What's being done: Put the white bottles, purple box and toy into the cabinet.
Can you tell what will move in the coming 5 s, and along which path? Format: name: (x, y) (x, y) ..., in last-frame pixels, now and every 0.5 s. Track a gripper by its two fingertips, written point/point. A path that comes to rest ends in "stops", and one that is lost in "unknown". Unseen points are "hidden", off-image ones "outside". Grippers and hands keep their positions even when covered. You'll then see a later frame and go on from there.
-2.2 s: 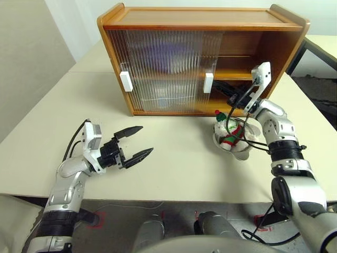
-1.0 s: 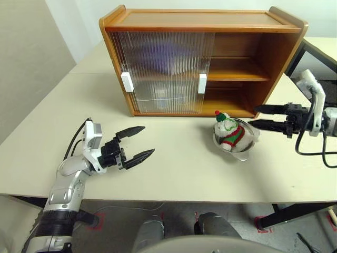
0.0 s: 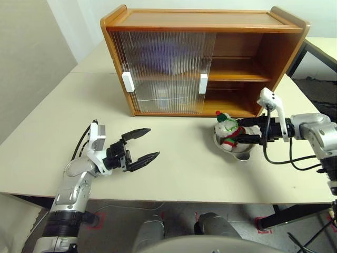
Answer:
white plush dog with green and red outfit: (234, 133) (235, 133) (240, 113) (241, 78) (248, 57) (249, 53) (236, 53) (238, 56) (236, 58) stops
right gripper: (236, 122)/(233, 139) (232, 125)/(229, 133) (240, 108)/(237, 113) (242, 73)/(239, 76) (250, 49)/(247, 51) (249, 45)/(247, 48) (249, 46)/(245, 52) (271, 81)/(267, 87) (270, 113)/(267, 116) (256, 126)/(256, 128) (251, 125)/(251, 127)

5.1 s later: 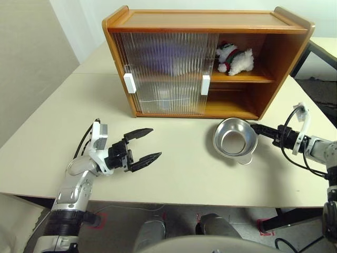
steel bowl with ear handles: (235, 139) (240, 134) (232, 118) (232, 107) (230, 101) (229, 98) (227, 97) stops
right gripper: (250, 125)/(250, 126) (254, 116)/(254, 117) (252, 105)/(252, 106) (253, 98)/(253, 100) (253, 96)/(252, 97) (250, 95)/(249, 97) (243, 97)/(242, 99) (236, 98)/(235, 101) (209, 103)/(207, 104) (182, 94)/(181, 96) (189, 88)/(188, 90)

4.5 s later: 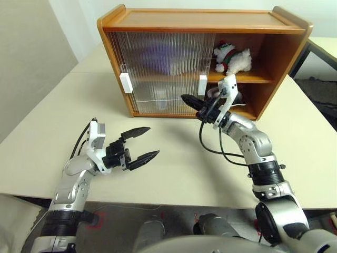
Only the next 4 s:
ribbed glass sliding door with white handle: (172, 71) (172, 71) (178, 71) (191, 71) (205, 72) (224, 71) (233, 71) (235, 71) (236, 71)
left gripper: (151, 128)/(160, 151) (152, 128)/(161, 150) (154, 126)/(163, 149) (154, 126)/(163, 149) (154, 126)/(163, 149) (156, 126)/(164, 149) (158, 126)/(166, 149) (139, 124)/(150, 143) (118, 122)/(133, 138)
right gripper: (182, 94)/(181, 96) (189, 88)/(188, 90) (197, 86)/(196, 88) (209, 86)/(208, 88) (223, 86)/(222, 89) (243, 86)/(242, 88) (253, 87)/(251, 89) (243, 104)/(238, 110) (253, 111)/(243, 120)

